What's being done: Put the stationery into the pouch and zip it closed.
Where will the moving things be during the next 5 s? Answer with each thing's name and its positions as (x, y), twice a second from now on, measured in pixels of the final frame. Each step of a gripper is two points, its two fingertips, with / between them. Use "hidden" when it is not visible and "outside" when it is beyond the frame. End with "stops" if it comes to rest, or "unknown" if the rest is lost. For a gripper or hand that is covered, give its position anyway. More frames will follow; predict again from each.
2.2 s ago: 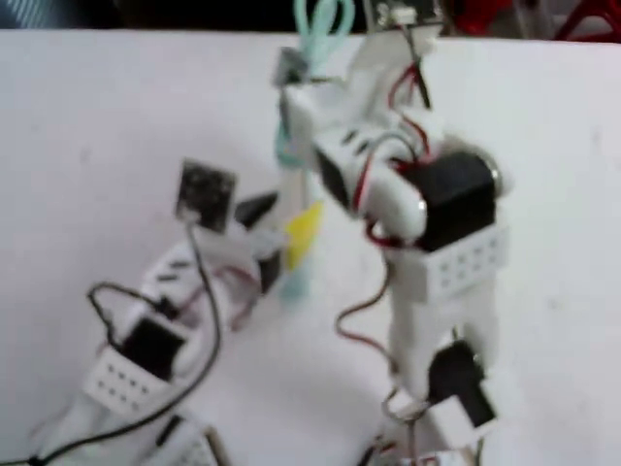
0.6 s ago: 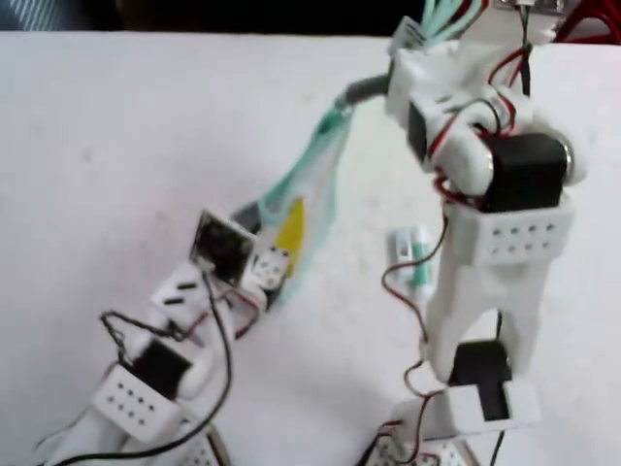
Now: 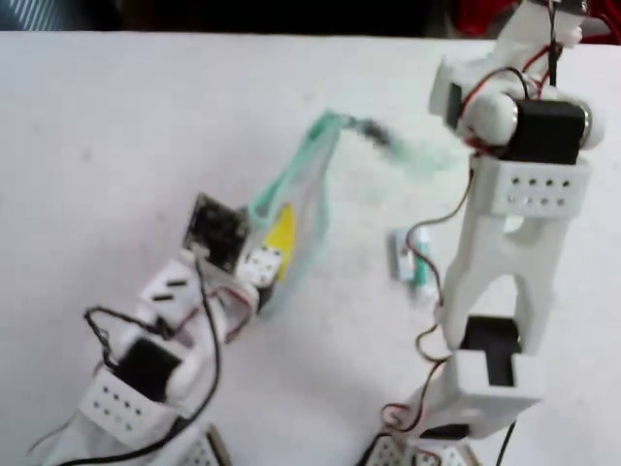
green and white glue stick: (421, 262) (421, 262) (421, 262) (424, 264) (429, 264) (424, 235) (401, 163) (356, 148) (311, 133) (266, 117) (287, 145)
left gripper: (277, 198)/(290, 203) (273, 198)/(286, 203) (290, 211)/(308, 222) (287, 209)/(303, 220) (285, 209)/(301, 219) (285, 209)/(301, 218) (285, 209)/(302, 218) (287, 211)/(303, 222) (289, 213)/(305, 226) stops
right gripper: (446, 107)/(483, 109) (463, 160)/(505, 164) (438, 237)/(478, 241) (418, 254)/(460, 253) (416, 262)/(447, 258) (410, 230)/(434, 227) (381, 149)/(411, 147) (336, 137)/(367, 131) (290, 125)/(322, 116) (244, 113)/(278, 101) (263, 140)/(300, 126)

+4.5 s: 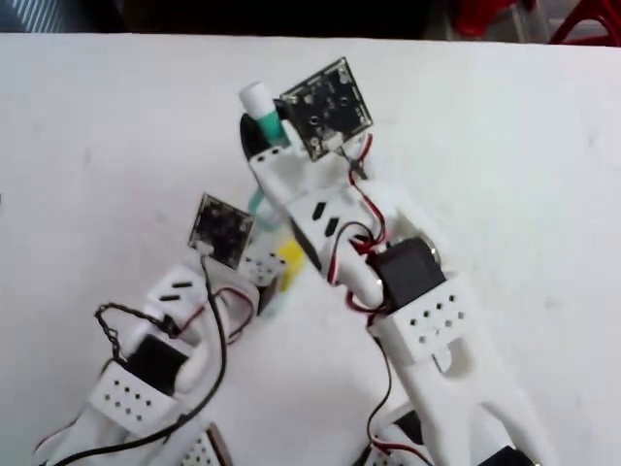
translucent mesh pouch with teal zipper: (296, 205) (301, 209) (306, 213) (302, 210) (299, 207) (292, 204) (282, 202) (272, 200) (272, 199) (282, 201) (290, 201)
green and white glue stick: (266, 117) (287, 145) (309, 173) (302, 177) hidden hidden hidden hidden hidden hidden hidden
left gripper: (290, 215)/(307, 229) (289, 214)/(306, 227) (288, 213)/(305, 226) (284, 211)/(299, 223) (281, 210)/(295, 221) (275, 206)/(291, 217) (265, 201)/(284, 210) (256, 195)/(277, 204) (261, 200)/(280, 209) (272, 206)/(291, 218) (279, 209)/(298, 222)
right gripper: (244, 113)/(278, 101) (263, 140)/(300, 126) (282, 166)/(323, 151) (277, 172)/(314, 157) (279, 166)/(322, 150) (307, 182)/(354, 169) (347, 216)/(392, 207) (387, 250)/(429, 245) (392, 257)/(431, 254) stops

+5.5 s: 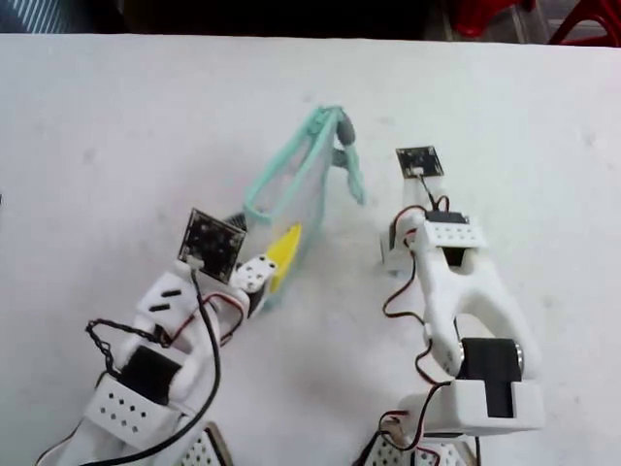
translucent mesh pouch with teal zipper: (292, 199) (301, 201) (307, 201) (304, 201) (301, 201) (296, 199) (296, 199) (296, 199) (296, 199) (296, 199) (291, 197)
light blue eraser: (403, 254) (405, 252) (409, 249) hidden hidden (436, 227) (439, 197) (441, 132) (348, 110) (289, 111) (280, 132)
right gripper: (392, 257)/(426, 254) (396, 252)/(420, 250) (402, 249)/(421, 249) (421, 243)/(441, 245) (422, 239)/(441, 240) (423, 230)/(446, 230) (423, 198)/(451, 195) (420, 135)/(456, 133) (332, 116)/(364, 109) (276, 120)/(304, 110) (270, 142)/(295, 133)

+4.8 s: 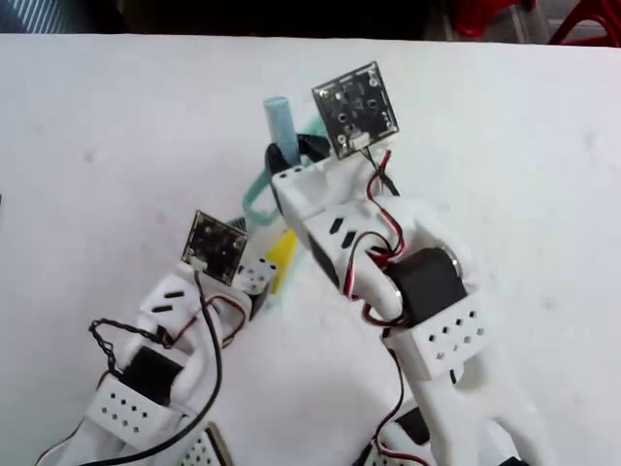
translucent mesh pouch with teal zipper: (295, 199) (285, 195) (291, 198) (296, 200) (301, 201) (305, 202) (307, 202) stops
light blue eraser: (282, 133) (278, 131) (282, 145) (286, 159) (288, 165) (288, 166) (290, 165) (292, 163) (295, 162) (299, 162) (302, 163)
left gripper: (280, 212)/(297, 226) (275, 207)/(306, 233) (277, 209)/(306, 236) (279, 211)/(306, 239) (280, 212)/(307, 240) (281, 212)/(307, 239) (282, 211)/(308, 238) (282, 211)/(309, 238) stops
right gripper: (272, 144)/(297, 135) (267, 139)/(292, 130) (273, 155)/(298, 145) (279, 170)/(303, 161) (281, 177)/(306, 167) (281, 178)/(306, 166) (283, 178)/(307, 165) (286, 176)/(310, 163) (288, 174)/(312, 162) (292, 174)/(316, 161) (299, 167)/(331, 150)

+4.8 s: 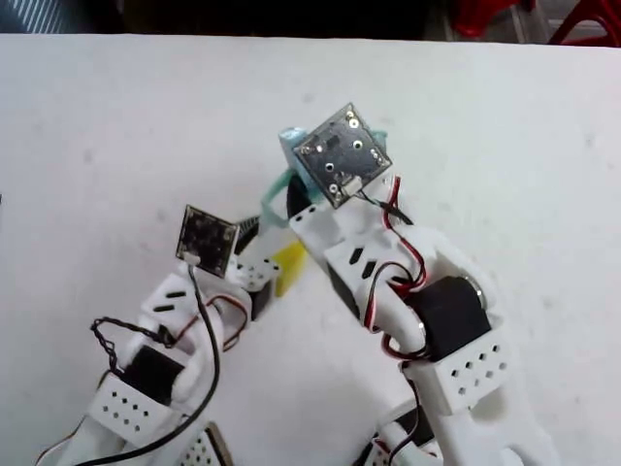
translucent mesh pouch with teal zipper: (311, 201) (308, 202) (307, 204) (305, 204) (310, 203) (326, 200) (338, 201) (337, 192) (334, 180) (332, 207) (340, 237)
left gripper: (283, 211)/(310, 237) (283, 211)/(312, 229) (283, 211)/(312, 229) (283, 211)/(312, 231) (276, 213)/(309, 236) (258, 220)/(306, 242) (231, 214)/(288, 239) (227, 194)/(282, 218) (229, 189)/(283, 213) (181, 183)/(236, 200) (115, 158)/(178, 159)
right gripper: (294, 174)/(318, 160) (306, 157)/(351, 136) (310, 144)/(364, 112) (297, 176)/(351, 156) (277, 184)/(326, 167) (311, 175)/(344, 163) (333, 174)/(352, 162) (336, 179)/(346, 162) (330, 186)/(336, 169) (350, 211)/(354, 194) (358, 230)/(362, 214)

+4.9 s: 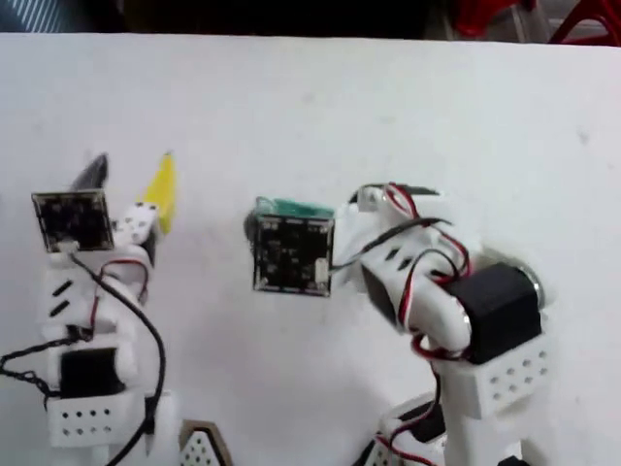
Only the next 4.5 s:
translucent mesh pouch with teal zipper: (340, 238) (340, 233) (341, 228) (342, 223) (342, 218) (337, 219) (332, 223) stops
left gripper: (106, 152)/(170, 151) (152, 182)/(212, 192) (198, 211)/(254, 232) (244, 240)/(296, 272) (248, 239)/(298, 273) (251, 244)/(296, 273) (226, 237)/(270, 258) (193, 222)/(240, 240) (211, 228)/(256, 249) (229, 234)/(272, 259)
right gripper: (359, 231)/(363, 215) (353, 228)/(357, 212) (347, 225)/(351, 209) (341, 222)/(344, 206) (337, 213)/(341, 197) (334, 207)/(338, 191) stops

